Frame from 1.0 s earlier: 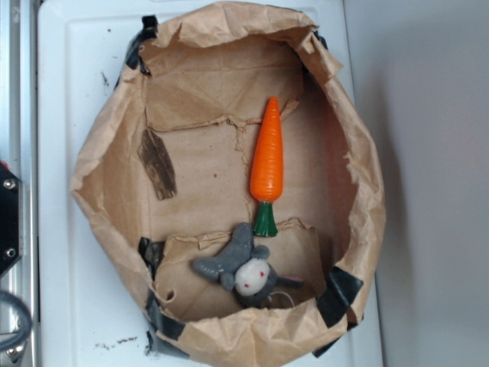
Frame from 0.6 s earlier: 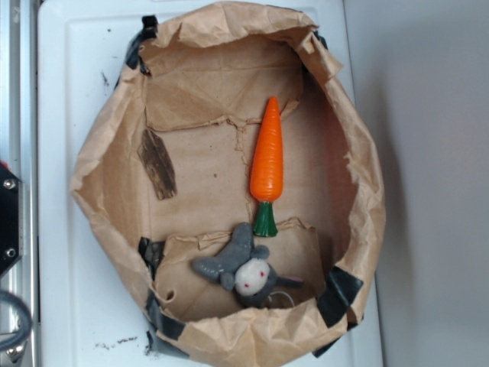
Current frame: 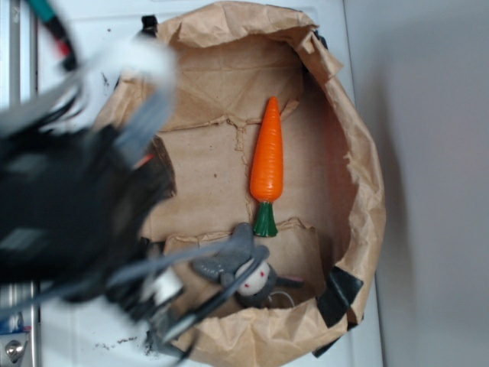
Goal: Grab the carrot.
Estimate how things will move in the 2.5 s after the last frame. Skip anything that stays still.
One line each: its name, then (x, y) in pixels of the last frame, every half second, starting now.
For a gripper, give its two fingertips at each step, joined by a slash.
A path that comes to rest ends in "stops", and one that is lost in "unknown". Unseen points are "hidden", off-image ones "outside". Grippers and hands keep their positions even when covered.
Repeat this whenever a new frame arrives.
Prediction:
orange toy carrot: (267, 167) (267, 167) (267, 167) (278, 166) (298, 166) (313, 165)
black robot gripper: (126, 172)/(111, 252) (181, 159)/(170, 236) (236, 147)/(230, 220) (272, 149)/(265, 220) (296, 162)/(284, 229) (315, 173)/(300, 237)

